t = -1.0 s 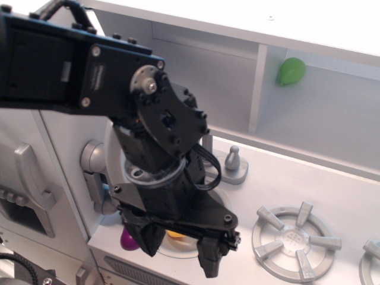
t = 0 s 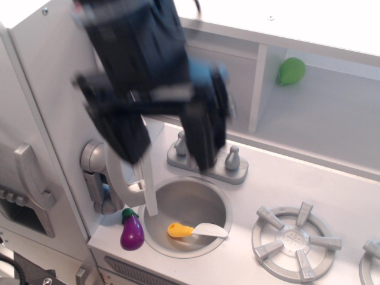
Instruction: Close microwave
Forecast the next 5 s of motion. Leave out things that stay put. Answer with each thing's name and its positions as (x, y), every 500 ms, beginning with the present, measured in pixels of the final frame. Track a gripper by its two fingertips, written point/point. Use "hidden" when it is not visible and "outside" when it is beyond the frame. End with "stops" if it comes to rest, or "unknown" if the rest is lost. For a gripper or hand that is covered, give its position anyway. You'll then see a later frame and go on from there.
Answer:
white microwave door: (122, 114) (122, 114) (122, 114) (122, 114) (123, 114) (126, 112) (136, 108) (146, 103) (153, 100) (159, 96) (169, 87)
black robot gripper: (134, 163)/(205, 171) (70, 90)/(137, 81) (72, 68)/(135, 52) (87, 82)/(149, 69) (103, 97)/(163, 86) (109, 110)/(168, 101) (82, 115)/(143, 108) (54, 119)/(118, 115) (46, 133)/(108, 131) (104, 124)/(161, 119) (144, 104)/(196, 95)

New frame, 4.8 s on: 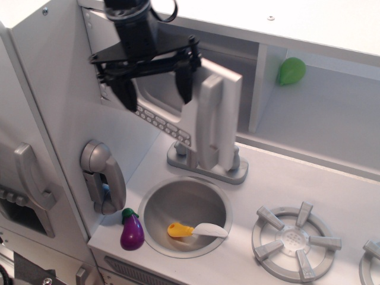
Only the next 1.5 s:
white microwave door: (166, 91) (173, 81) (176, 75) (176, 75)
black robot gripper: (133, 111)/(186, 103) (158, 96)/(208, 85) (169, 88)/(216, 75) (167, 97)/(214, 88)

